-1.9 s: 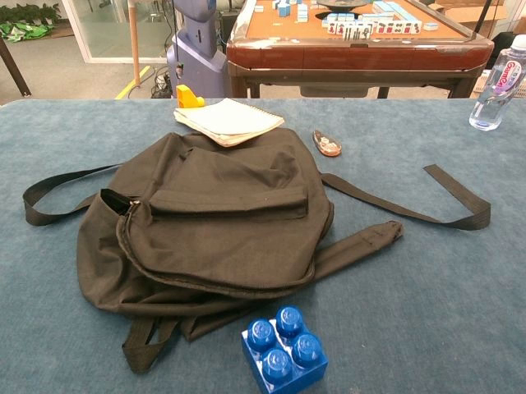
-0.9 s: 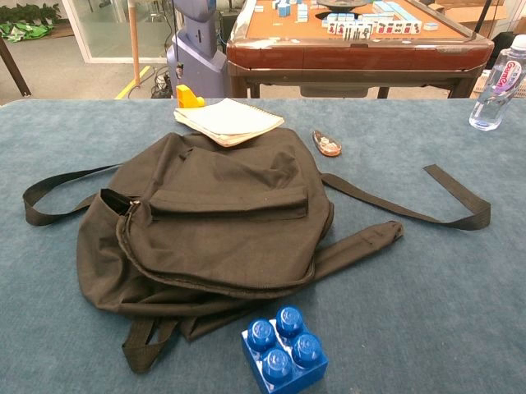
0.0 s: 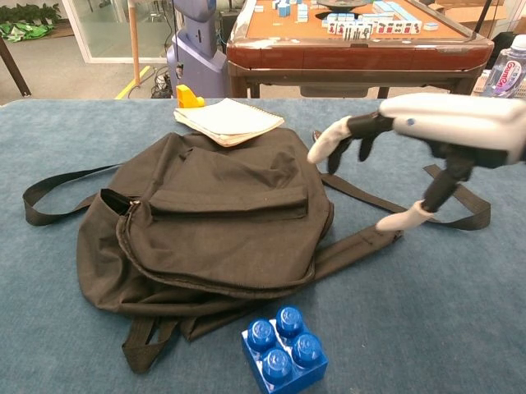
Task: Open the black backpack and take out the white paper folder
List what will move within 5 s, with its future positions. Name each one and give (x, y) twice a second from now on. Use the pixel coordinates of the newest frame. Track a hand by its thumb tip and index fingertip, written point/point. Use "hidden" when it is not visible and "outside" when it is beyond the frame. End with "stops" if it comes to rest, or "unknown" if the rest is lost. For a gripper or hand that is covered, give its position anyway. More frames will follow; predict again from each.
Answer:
black backpack: (207, 225) (207, 225) (207, 225) (207, 225) (207, 224) (206, 221) (207, 194) (209, 185) (210, 188) stops
left robot hand: outside outside outside outside outside outside (30, 147)/(71, 89) (179, 208)/(222, 166) (191, 225)/(235, 190) (192, 235)/(238, 202) (184, 236)/(235, 196)
right robot hand: (377, 227)/(310, 161) (324, 277)/(252, 220) (299, 290)/(231, 238) (271, 272)/(213, 223) (245, 239)/(210, 192) (230, 182)/(215, 144) (242, 108)/(237, 69) (265, 85)/(265, 48) (273, 89)/(273, 53) (277, 92)/(276, 57) (275, 94)/(275, 59)

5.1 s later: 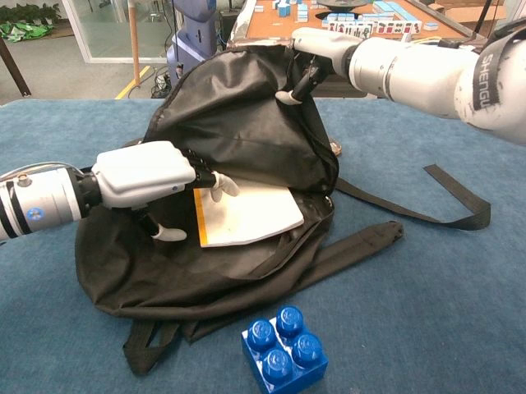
black backpack: (210, 192) (210, 195) (211, 196) (213, 195) (214, 195) (215, 194) (211, 197) (208, 208) (207, 220) (207, 225) (207, 225)
white paper folder with yellow spine: (243, 204) (243, 204) (243, 204) (247, 204) (250, 189) (233, 170) (179, 121) (110, 58) (81, 49) (100, 81) (134, 153)
left robot hand: (186, 236)/(238, 194) (179, 247)/(240, 187) (197, 246)/(256, 185) (216, 242)/(261, 185) (231, 198)/(251, 192) (212, 158)/(229, 144) (144, 89)/(160, 74) (54, 2)/(70, 0) outside (65, 38)/(81, 30) (115, 135)/(134, 110)
right robot hand: (276, 95)/(275, 61) (279, 103)/(277, 70) (283, 106)/(282, 72) (288, 104)/(287, 71) (290, 103)/(289, 71) (293, 103)/(293, 71) (288, 112)/(287, 79) (280, 140)/(272, 102) (277, 181)/(243, 127) (295, 186)/(235, 111) (331, 147)/(273, 69)

